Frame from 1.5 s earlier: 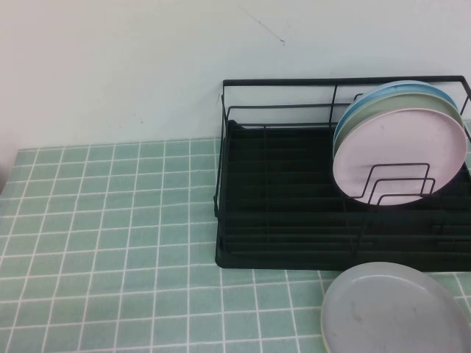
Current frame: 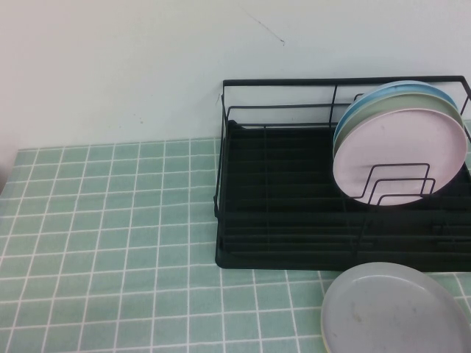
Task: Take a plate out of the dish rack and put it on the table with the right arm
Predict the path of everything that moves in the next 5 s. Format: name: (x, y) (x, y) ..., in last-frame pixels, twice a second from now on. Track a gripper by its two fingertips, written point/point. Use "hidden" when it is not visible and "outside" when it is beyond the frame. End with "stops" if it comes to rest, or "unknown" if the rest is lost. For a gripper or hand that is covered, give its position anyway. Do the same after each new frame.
pink plate: (400, 157) (400, 157) (400, 157) (400, 157) (400, 157) (400, 157) (400, 157) (399, 157) (399, 157) (391, 149) (412, 137)
right gripper: outside outside outside outside outside outside (448, 141)/(461, 126) (424, 129)/(439, 109) (426, 121)/(437, 111) (431, 114)/(438, 109) outside

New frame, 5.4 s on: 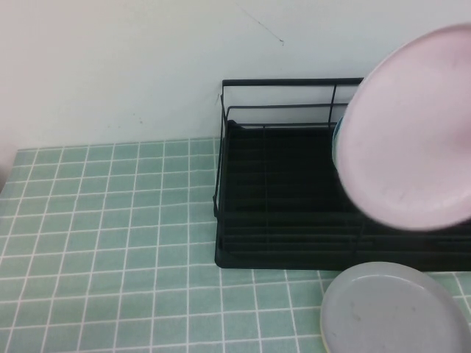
pink plate: (434, 127) (422, 210) (409, 294) (404, 313) (398, 318) stops
right gripper: outside outside outside (466, 309)/(467, 296) (463, 314)/(469, 316) outside outside outside outside outside outside

